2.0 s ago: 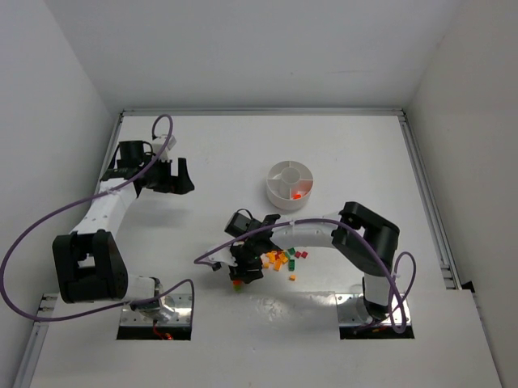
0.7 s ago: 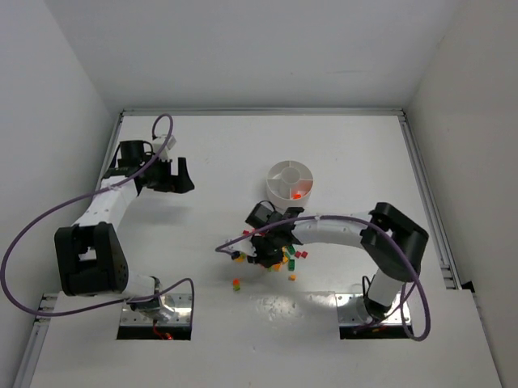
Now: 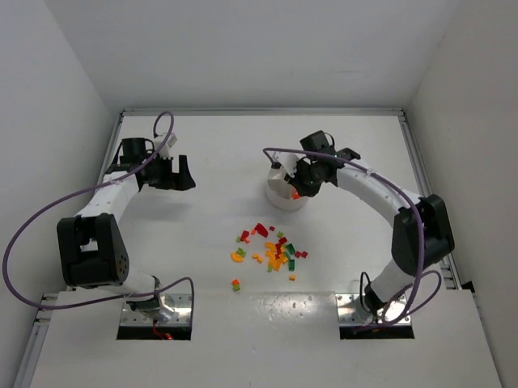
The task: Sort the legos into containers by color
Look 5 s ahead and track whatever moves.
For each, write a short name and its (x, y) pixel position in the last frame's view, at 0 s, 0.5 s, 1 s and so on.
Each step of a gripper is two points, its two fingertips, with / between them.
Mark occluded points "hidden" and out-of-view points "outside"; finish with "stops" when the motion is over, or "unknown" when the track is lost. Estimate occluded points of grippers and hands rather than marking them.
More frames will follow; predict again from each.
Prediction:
robot's left gripper: (174, 182)/(195, 184) (173, 182)/(195, 184) (174, 182)/(196, 184) (168, 180)/(191, 181) (158, 184)/(183, 184) (156, 186)/(181, 186) (153, 187)/(179, 188) (152, 187)/(178, 187) (151, 186)/(177, 186) (159, 181)/(183, 182) (163, 163)/(188, 165)
robot's right gripper: (299, 193)/(301, 190) (298, 193)/(301, 186) (272, 230)/(271, 222) (243, 274)/(242, 270) (236, 271)/(242, 261) (233, 259)/(242, 252) (229, 279)/(242, 270) (232, 282)/(240, 276) (235, 279)/(236, 278) (247, 233)/(249, 230) (277, 191)/(279, 190)

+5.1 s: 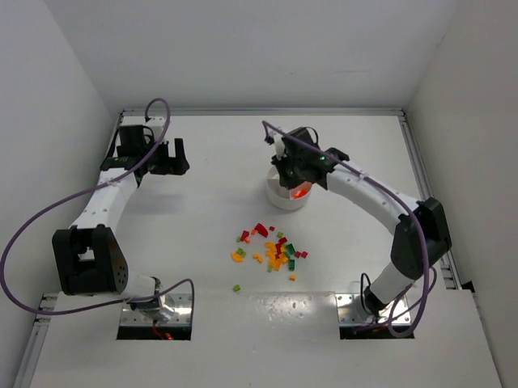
robot's left gripper: (164, 163)/(189, 166) (168, 165)/(193, 167) (172, 165)/(196, 168) (171, 163)/(196, 166) (172, 168)/(196, 171) (169, 173)/(194, 176) (165, 172)/(191, 175) (160, 172)/(186, 174) stops
robot's right gripper: (282, 182)/(284, 181) (294, 185)/(296, 184) (295, 188)/(301, 184) (293, 187)/(306, 176) (266, 235)/(274, 214) (250, 250)/(254, 242) (246, 245)/(251, 238) (243, 237)/(245, 234) (244, 246)/(251, 235) (257, 251)/(262, 242) (251, 251)/(255, 243)

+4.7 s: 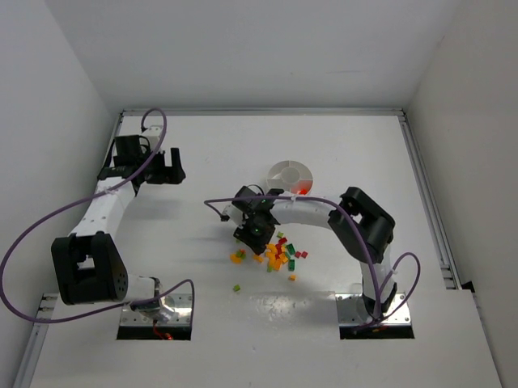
robot's left gripper: (159, 173)/(184, 175) (158, 174)/(183, 175) (155, 174)/(180, 175) (154, 175)/(179, 176) (154, 175)/(179, 176) (158, 174)/(182, 175) (168, 170)/(192, 173) stops
robot's right gripper: (257, 253)/(262, 244) (246, 253)/(250, 244) (240, 256)/(244, 248) (240, 253)/(242, 247) (247, 251)/(248, 249) (265, 202)/(266, 201) (295, 181)/(297, 180) (297, 187)/(299, 185) (295, 187)/(301, 182) (261, 214)/(264, 210) (252, 244)/(255, 237)

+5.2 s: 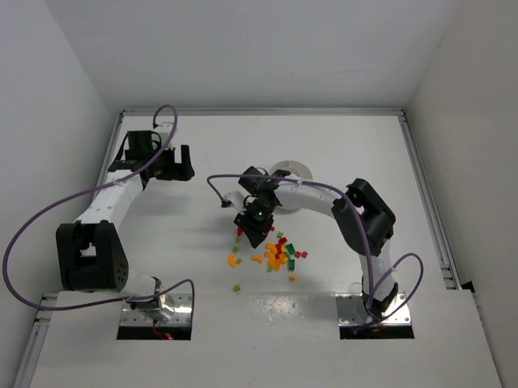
robot's left gripper: (170, 170)/(194, 173) (169, 170)/(194, 173) (169, 170)/(193, 173) (168, 170)/(192, 173) (168, 172)/(193, 175) (168, 171)/(192, 174) (165, 171)/(190, 174) (179, 168)/(205, 173) (187, 169)/(212, 178) (189, 166)/(213, 177) (202, 171)/(224, 185)
robot's right gripper: (254, 246)/(257, 239) (254, 241)/(259, 231) (251, 238)/(256, 227) (249, 237)/(252, 230) (250, 235)/(251, 232) (259, 240)/(260, 237) (272, 216)/(273, 213) (297, 198)/(300, 196) (299, 189)/(301, 187) (295, 191)/(304, 184) (312, 180)/(332, 167)

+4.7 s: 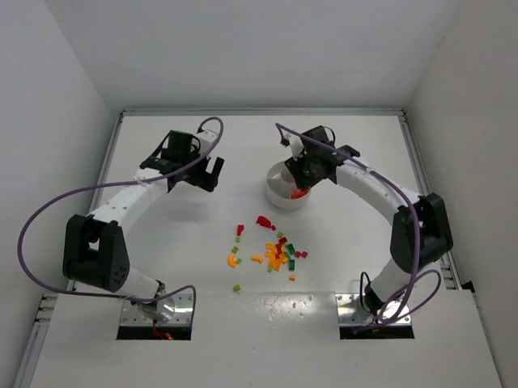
large red lego: (264, 221) (264, 221) (264, 221) (264, 221) (264, 221) (264, 221) (264, 221) (272, 203) (277, 185) (276, 183) (279, 189)
robot's left gripper: (194, 171)/(217, 183) (206, 160)/(229, 173) (221, 170)/(237, 190) (253, 200)/(257, 216) (263, 207)/(263, 222) (265, 214)/(264, 225) (266, 220)/(266, 224) (273, 194)/(273, 199) (274, 179)/(273, 184) (275, 180)/(274, 185) (278, 179)/(276, 186)
robot's right gripper: (299, 185)/(308, 178) (318, 178)/(343, 163) (334, 207)/(357, 195) (335, 217)/(354, 210) (334, 212)/(355, 208) (341, 202)/(363, 197) (344, 200)/(367, 195) stops

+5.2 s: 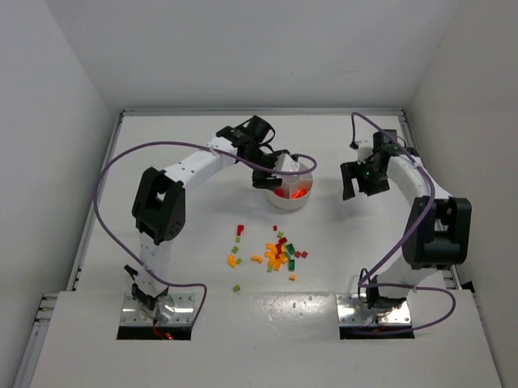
red lego brick: (240, 230) (240, 230) (240, 230) (240, 229) (246, 214) (268, 169) (278, 172) (280, 179) (275, 191) (276, 190) hidden
robot's left gripper: (281, 174)/(276, 190) (247, 188)/(250, 197) (237, 219)/(246, 224) (239, 225)/(246, 228) (242, 217)/(246, 219) (271, 159)/(275, 162) (281, 164)/(285, 167) (282, 172)/(286, 174) (279, 172)/(288, 177) (266, 153)/(280, 175) (289, 218)/(286, 234)

